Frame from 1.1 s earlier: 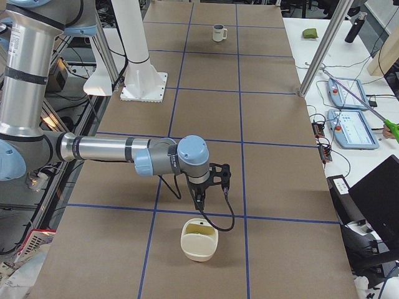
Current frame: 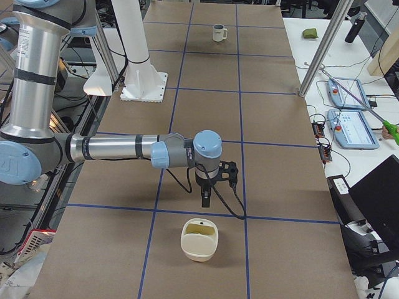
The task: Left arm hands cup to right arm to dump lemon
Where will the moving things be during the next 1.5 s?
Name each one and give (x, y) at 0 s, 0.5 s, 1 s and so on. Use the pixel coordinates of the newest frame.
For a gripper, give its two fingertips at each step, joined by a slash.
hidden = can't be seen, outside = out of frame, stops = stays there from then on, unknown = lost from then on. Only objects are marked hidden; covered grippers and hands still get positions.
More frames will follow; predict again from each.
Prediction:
robot's right gripper: (206, 184)/(206, 204) (206, 181)/(206, 201) (206, 179)/(206, 200) (209, 177)/(210, 197)

